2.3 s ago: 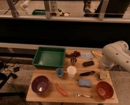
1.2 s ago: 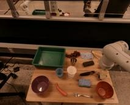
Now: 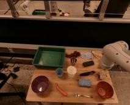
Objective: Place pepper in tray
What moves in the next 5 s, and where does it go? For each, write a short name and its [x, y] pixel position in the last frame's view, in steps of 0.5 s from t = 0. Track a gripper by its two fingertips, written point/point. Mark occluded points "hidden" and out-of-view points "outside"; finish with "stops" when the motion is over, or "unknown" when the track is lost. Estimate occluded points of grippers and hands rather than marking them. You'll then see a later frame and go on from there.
robot's right gripper: [102, 77]/[98, 62] [102, 77]/[98, 62] [97, 79]/[93, 64] [90, 85]/[85, 69] [83, 91]/[76, 74] [75, 94]/[67, 79] [71, 96]/[64, 80] [67, 98]/[61, 82] [66, 99]/[60, 83] stops

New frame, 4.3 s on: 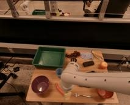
orange-red chili pepper: [61, 90] [61, 90] [61, 90] [61, 90] [61, 90] [61, 90] [61, 90] [61, 90] [61, 92] [60, 93] [58, 91]
robot's right gripper: [66, 99]/[60, 83] [66, 99]/[60, 83] [64, 101]/[57, 86] [62, 101]/[56, 86] [62, 100]/[57, 85] [63, 100]/[58, 85] [63, 100]/[58, 85] [63, 99]/[58, 85] [61, 97]/[58, 87] [60, 94]/[59, 90] [59, 92]/[58, 88]

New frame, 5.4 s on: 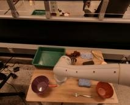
orange-red chili pepper: [56, 85] [46, 81] [39, 73] [42, 67] [42, 66] [42, 66] [43, 66] [44, 62] [46, 60] [49, 58] [50, 57]
robot's right gripper: [59, 86]/[57, 82] [50, 82]/[48, 78] [40, 74]/[38, 70] [42, 68]/[40, 65] [43, 67]/[41, 65] [43, 68]/[41, 65] [43, 67]/[42, 64] [44, 64]/[43, 61] [46, 60]/[45, 58] [49, 58]/[48, 56] [51, 60]/[48, 54]

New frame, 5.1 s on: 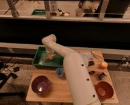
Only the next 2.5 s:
robot's right gripper: [51, 60]/[48, 54] [51, 61]/[47, 53] [51, 61]/[47, 53] [51, 61]/[47, 53] [52, 58]/[48, 49] [53, 57]/[50, 47]

